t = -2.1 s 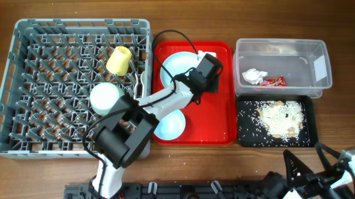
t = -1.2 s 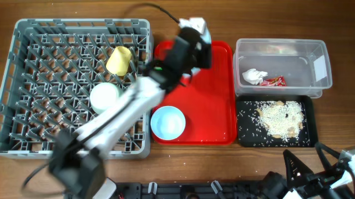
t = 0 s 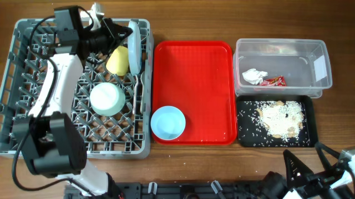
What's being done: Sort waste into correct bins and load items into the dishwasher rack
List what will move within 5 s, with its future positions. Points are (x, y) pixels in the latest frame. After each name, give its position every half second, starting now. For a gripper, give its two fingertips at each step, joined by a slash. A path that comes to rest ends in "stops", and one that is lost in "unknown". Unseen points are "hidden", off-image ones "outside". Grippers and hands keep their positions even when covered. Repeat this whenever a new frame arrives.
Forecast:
light blue plate: (134, 48) (143, 42) stops
light blue bowl: (168, 123) (168, 123) (168, 123) (168, 123) hidden hidden (168, 123) (161, 111) (155, 100) (120, 74) (88, 35)
robot's left gripper: (131, 31)/(131, 31) (121, 29)/(132, 15) (112, 85)/(136, 71) (162, 118)/(179, 117) (189, 123)/(195, 124) (178, 123)/(185, 123) (178, 128)/(184, 128) (181, 127)/(181, 127) (174, 97)/(174, 97) (122, 68)/(122, 68) (85, 22)/(85, 22)

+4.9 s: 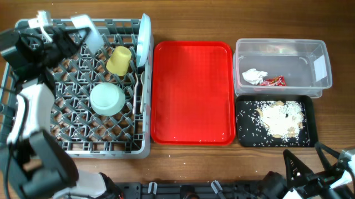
light blue bowl: (89, 33) (87, 40) (85, 47) (84, 54) (83, 57) stops
robot's left gripper: (89, 30)/(89, 30) (89, 30)/(89, 30) (86, 49)/(78, 37) (72, 54)/(60, 39) (35, 53)/(24, 42) (50, 67)/(44, 54) (108, 100)/(134, 92) stops
robot's right gripper: (285, 150)/(315, 143) (285, 150)/(315, 143) (285, 150)/(315, 143) (285, 150)/(315, 143) (285, 150)/(315, 143) (285, 150)/(315, 143) (285, 150)/(315, 143) (285, 150)/(315, 143) (285, 150)/(315, 143) (279, 132)/(328, 112) (229, 117)/(262, 98)

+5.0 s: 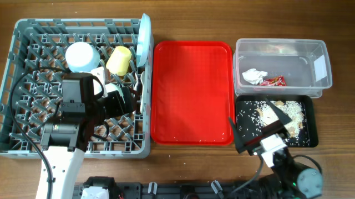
robot's left gripper: (109, 100)/(135, 93) (109, 100)/(135, 93) (109, 100)/(135, 93) (109, 100)/(135, 93) (109, 100)/(135, 93) (109, 100)/(135, 93) (90, 122)/(118, 116) (82, 96)/(111, 99) (78, 102)/(104, 97) (85, 106)/(115, 104) (88, 105)/(119, 105)
robot's right gripper: (229, 117)/(262, 98) (226, 115)/(254, 100) (239, 106)/(270, 99) (260, 100)/(291, 101) (254, 102)/(285, 100) stops

